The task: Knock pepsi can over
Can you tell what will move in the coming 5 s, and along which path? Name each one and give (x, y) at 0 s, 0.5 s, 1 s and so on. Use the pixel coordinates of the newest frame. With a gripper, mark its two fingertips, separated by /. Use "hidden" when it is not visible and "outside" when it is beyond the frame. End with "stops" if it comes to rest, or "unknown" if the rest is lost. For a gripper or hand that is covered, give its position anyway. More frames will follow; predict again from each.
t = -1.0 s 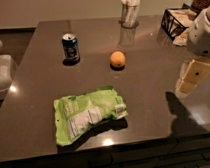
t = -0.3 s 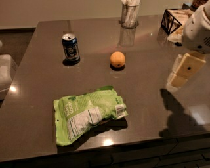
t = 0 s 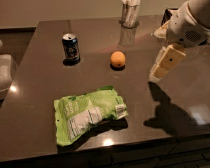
robot gripper: (153, 80)/(155, 34) (124, 66)/(131, 27) (97, 58)/(110, 23) (81, 54)/(95, 23) (70, 53)/(84, 25) (64, 54)/(78, 28) (58, 54)/(72, 30) (58, 51)/(68, 35) (59, 48)/(66, 37) (60, 48)/(65, 37) (62, 54)/(66, 43)

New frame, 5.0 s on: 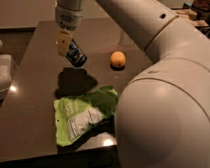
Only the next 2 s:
blue Pepsi can: (73, 52) (74, 56) (74, 59) (77, 59) (76, 61)
robot gripper: (62, 54)/(66, 43) (63, 59)/(67, 46) (64, 63)/(67, 51) (66, 66)/(68, 52) (65, 70)/(68, 51)

